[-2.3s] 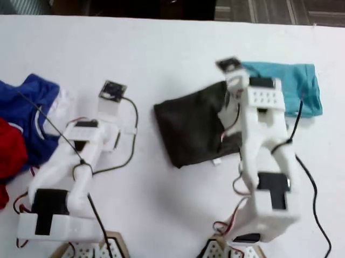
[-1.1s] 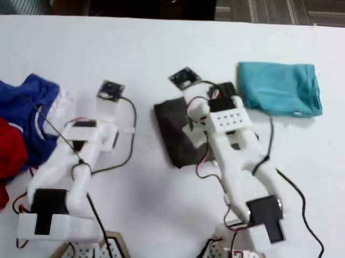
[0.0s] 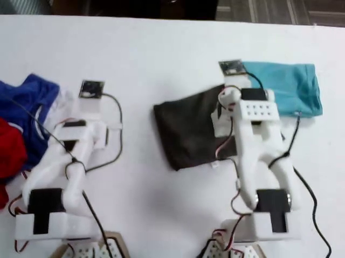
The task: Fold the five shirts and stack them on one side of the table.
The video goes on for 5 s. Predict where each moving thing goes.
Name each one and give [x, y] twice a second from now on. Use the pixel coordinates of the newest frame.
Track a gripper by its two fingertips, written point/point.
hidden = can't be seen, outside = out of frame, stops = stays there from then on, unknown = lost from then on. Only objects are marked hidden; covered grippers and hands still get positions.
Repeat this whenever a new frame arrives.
dark green folded shirt: [202, 127] [202, 127] [202, 127] [201, 131] [200, 139] [199, 147] [198, 148] [198, 148] [198, 149] [205, 138] [240, 104]
right gripper: [221, 127]/[237, 123] [218, 112]/[235, 110] [217, 111]/[231, 109] [219, 116]/[232, 114] [222, 128]/[240, 125] [226, 141]/[247, 135] [219, 146]/[242, 140] [214, 148]/[236, 142] [216, 145]/[228, 142] [224, 133]/[228, 132] [251, 102]/[255, 101]

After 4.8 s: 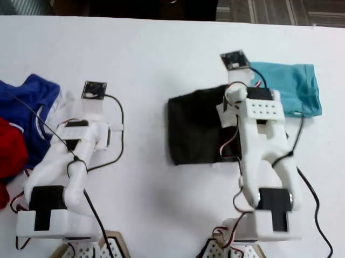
dark green folded shirt: [213, 124] [272, 81] [275, 83] [279, 85] [281, 86] [281, 86] [281, 86] [281, 86] [280, 85] [281, 84] [282, 81]
right gripper: [231, 119]/[235, 118] [274, 83]/[278, 82] [283, 86]/[288, 85] [293, 89]/[297, 88] [300, 91]/[307, 89] [306, 92]/[317, 89] [309, 97]/[323, 93] [301, 110]/[314, 109] [302, 106]/[307, 105] [306, 101]/[310, 100] [313, 92]/[318, 90]

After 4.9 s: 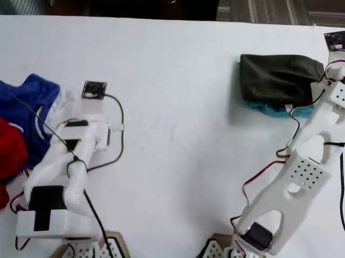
left gripper: [95, 140]/[99, 140] [95, 140]/[99, 140] [95, 140]/[99, 140] [95, 140]/[99, 140] [95, 140]/[99, 140] [95, 140]/[99, 140] [95, 140]/[99, 140] [87, 141]/[92, 141] [48, 146]/[58, 143] [9, 150]/[24, 145] outside
right gripper: [315, 92]/[320, 91] [305, 89]/[310, 88] [294, 85]/[300, 85] [275, 88]/[282, 88] [267, 92]/[273, 91] [269, 101]/[274, 100] [256, 139]/[262, 137] [246, 168]/[251, 167] [244, 169]/[249, 167] stops

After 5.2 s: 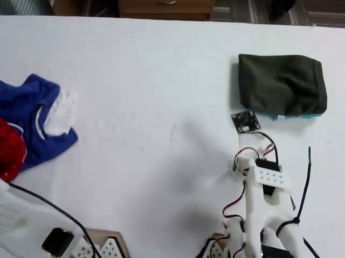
red shirt: [8, 156] [7, 156] [7, 156] [7, 155] [7, 155] [13, 151] [48, 137] [82, 122] [114, 135] [120, 139] [120, 139]
left gripper: outside outside outside outside outside outside outside [101, 97]/[106, 101] [119, 106]/[142, 124] [67, 112]/[93, 127] [29, 137]/[55, 143]

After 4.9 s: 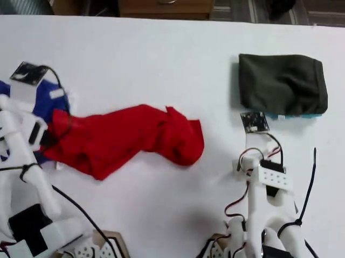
red shirt: [120, 139] [120, 139] [120, 139] [120, 139] [122, 139] [126, 135] [126, 126] [126, 126] [130, 121] [162, 110] [188, 104]
left gripper: [30, 134]/[56, 141] [26, 147]/[51, 152] [28, 152]/[51, 153] [36, 145]/[51, 144] [49, 133]/[54, 133] [68, 111]/[72, 113] [72, 92]/[77, 94] [73, 93]/[77, 95] [73, 96]/[78, 98] [82, 99]/[87, 101] [94, 109]/[98, 111]
right gripper: [244, 166]/[250, 164] [244, 166]/[250, 164] [244, 166]/[250, 164] [244, 166]/[250, 164] [244, 166]/[250, 164] [234, 164]/[244, 161] [196, 159]/[215, 149] [181, 150]/[198, 138] [196, 123]/[200, 120] [235, 94]/[239, 92] [260, 74]/[268, 72]

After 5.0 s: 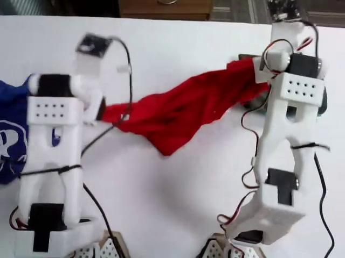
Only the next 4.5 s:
red shirt: [188, 105] [184, 107] [182, 108] [182, 108] [175, 110] [174, 110] [175, 109] [178, 115] [179, 118] [174, 123]
left gripper: [95, 112]/[100, 113] [85, 105]/[90, 107] [80, 102]/[84, 103] [82, 103]/[86, 105] [73, 106]/[77, 106] [71, 106]/[76, 106] [72, 107]/[76, 107] [75, 115]/[79, 115] [77, 123]/[82, 122] [78, 125]/[82, 124]
right gripper: [259, 75]/[267, 74] [215, 102]/[232, 95] [166, 134]/[188, 122] [146, 152]/[165, 137] [139, 156]/[158, 141] [140, 152]/[149, 146] [176, 123]/[180, 120] [198, 151]/[202, 148] [215, 161]/[218, 158] [224, 156]/[236, 146]

